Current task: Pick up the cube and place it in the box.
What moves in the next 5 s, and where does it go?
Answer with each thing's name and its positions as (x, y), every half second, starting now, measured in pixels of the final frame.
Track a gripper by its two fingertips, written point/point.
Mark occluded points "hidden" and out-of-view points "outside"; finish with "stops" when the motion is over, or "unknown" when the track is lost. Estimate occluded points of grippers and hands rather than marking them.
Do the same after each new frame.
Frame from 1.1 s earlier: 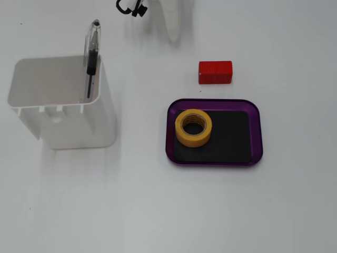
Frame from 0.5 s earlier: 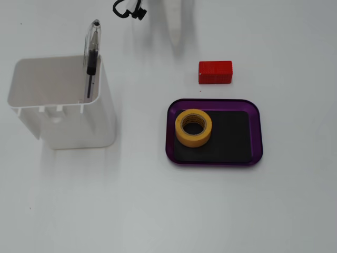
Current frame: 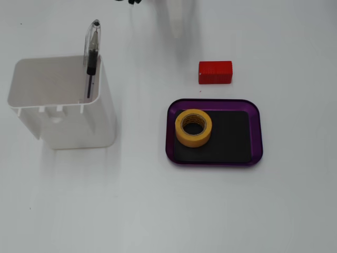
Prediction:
red block: (215, 72) (215, 72) (216, 75) (231, 73) (246, 71) (245, 107) (234, 124) (236, 128) (237, 133) stops
white robot gripper: (177, 37)/(176, 35) (217, 73)/(212, 55) (221, 86)/(216, 70) (235, 87)/(229, 70) (249, 87)/(242, 70) (246, 124)/(241, 105) (233, 141)/(232, 123) (236, 111)/(234, 104) (239, 81)/(236, 85) outside outside

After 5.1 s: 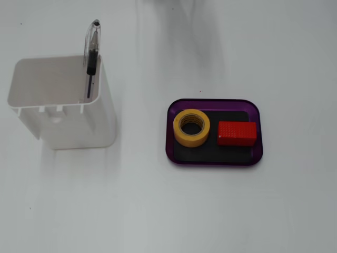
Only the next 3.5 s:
white robot gripper: outside (191, 43)/(190, 40) (181, 44)/(180, 41) stops

